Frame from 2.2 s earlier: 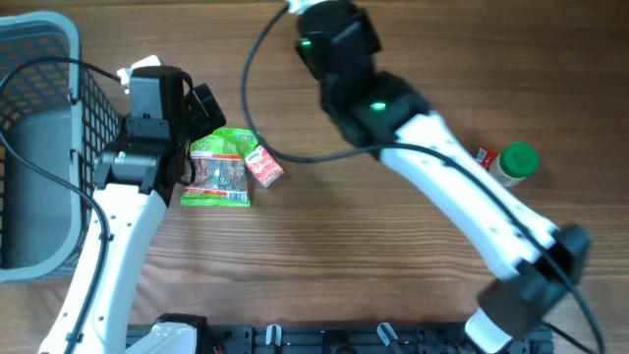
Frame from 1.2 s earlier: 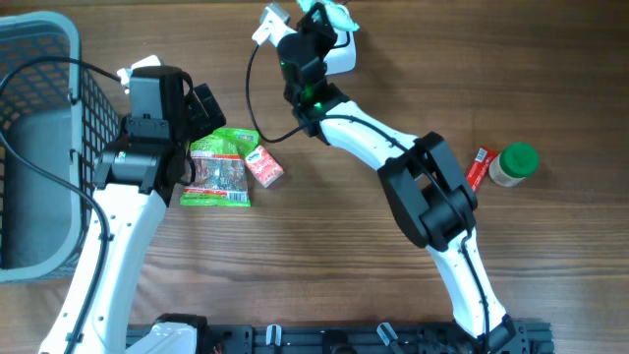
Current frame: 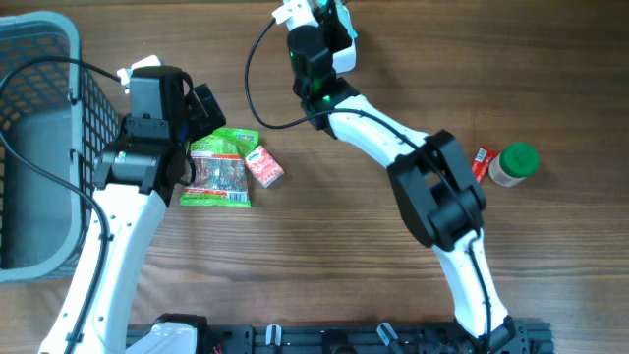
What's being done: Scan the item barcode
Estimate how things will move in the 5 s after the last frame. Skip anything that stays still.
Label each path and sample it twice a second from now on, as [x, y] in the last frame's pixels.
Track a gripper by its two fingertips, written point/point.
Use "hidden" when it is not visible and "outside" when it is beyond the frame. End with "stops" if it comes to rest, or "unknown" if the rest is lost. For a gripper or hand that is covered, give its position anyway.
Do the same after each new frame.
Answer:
light teal packet: [338, 14] [427, 73] [443, 144] [455, 174] [455, 174] [466, 173] stops
red stick sachet: [473, 178] [473, 178] [473, 178] [478, 183] [478, 183] [484, 181] stops
robot's right gripper: [326, 6]/[331, 4] [438, 47]/[445, 47] [452, 134]/[457, 135] [442, 135]/[475, 142] [413, 140]/[425, 143] [437, 179]/[450, 182] [406, 140]/[421, 144] [317, 139]/[333, 135] [257, 163]/[272, 153] [256, 172]/[271, 161] [265, 174]/[277, 165]

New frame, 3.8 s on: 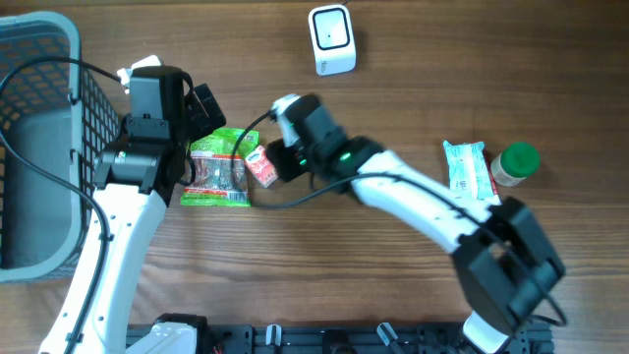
small red and white pack: [263, 166] hidden hidden hidden hidden hidden [308, 170] [308, 170] [311, 169] [313, 169] [313, 163]
robot's right gripper: [266, 155]/[283, 146] [257, 172]/[271, 161] [259, 176]/[273, 165] [291, 178]/[302, 169] [298, 172]/[315, 161] [293, 180]/[308, 171] [295, 189]/[310, 179] [296, 183]/[309, 173] [299, 185]/[311, 177] [307, 180]/[314, 175] [314, 175]/[315, 175]

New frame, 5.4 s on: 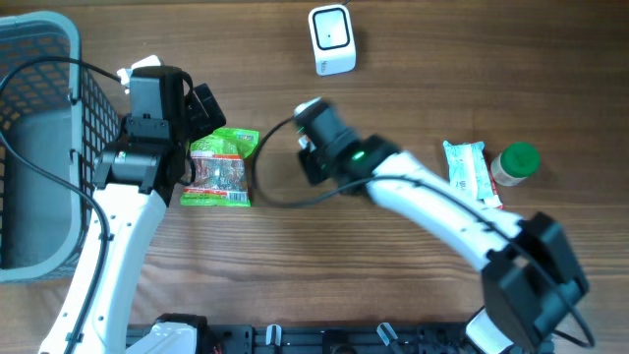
small red and white pack: [313, 152] [316, 162] [320, 166] [326, 169] [325, 172] [323, 172] stops
robot's right gripper: [315, 152]/[316, 151] [323, 159]/[324, 159] [319, 165]/[320, 165] [333, 165]/[335, 164] [330, 157]/[344, 156] [334, 161]/[348, 159] [332, 169]/[343, 168] [327, 172]/[335, 171] stops

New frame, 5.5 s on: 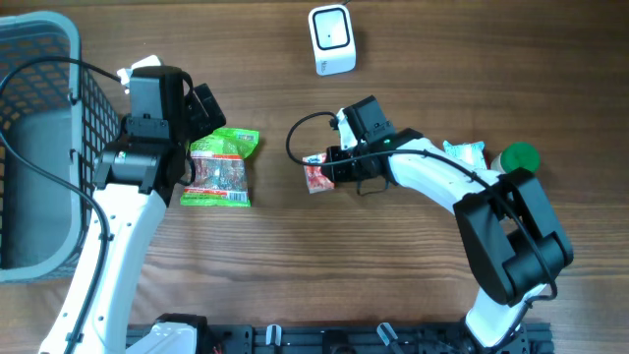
small red and white pack: [319, 173] [337, 168] [354, 163] [371, 157] [369, 168] [371, 173] [371, 177] [369, 178] hidden hidden [371, 181]
robot's right gripper: [323, 171]/[330, 170] [323, 172]/[324, 172] [364, 147]/[365, 146] [371, 161]/[372, 161] [370, 170]/[371, 170] [369, 173]/[369, 173] [368, 179]/[370, 176] [363, 180]/[369, 175] [354, 170]/[375, 160] [359, 170]/[384, 163] [358, 177]/[381, 169]

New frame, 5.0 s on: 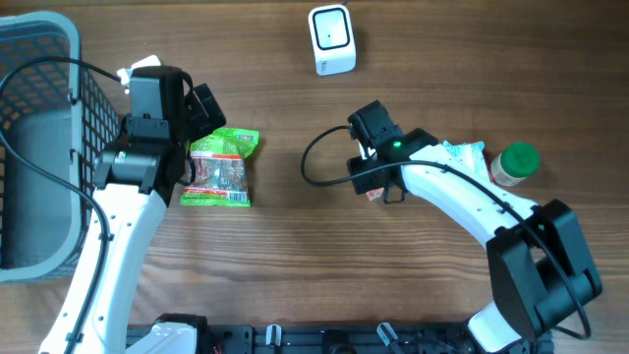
robot's right gripper: [358, 177]/[381, 169] [360, 176]/[378, 170] [369, 180]/[375, 178] [368, 187]/[378, 183] [358, 174]/[371, 169] [351, 173]/[377, 165] [370, 159]/[414, 150] [419, 166]/[419, 166] [397, 180]/[397, 180] [381, 183]/[381, 183] [373, 186]/[374, 186]

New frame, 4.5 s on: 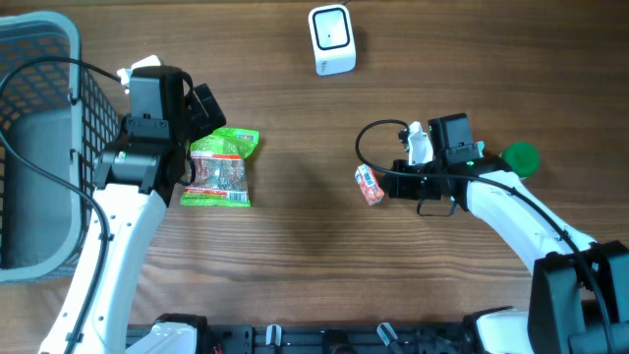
small red and white pack: [370, 184] [369, 184] [369, 184] [369, 184] [370, 185] [369, 185] [368, 185] [368, 186] [366, 187] [356, 191] [348, 195]
robot's right gripper: [381, 183]/[381, 183] [373, 186]/[374, 186] [375, 174]/[375, 174] [383, 174]/[383, 174] [384, 180]/[384, 180] [384, 182]/[384, 182] [379, 185]/[379, 185] [380, 188]/[380, 188] [376, 190]/[376, 190] [357, 194]/[360, 194] [356, 182]/[369, 178]

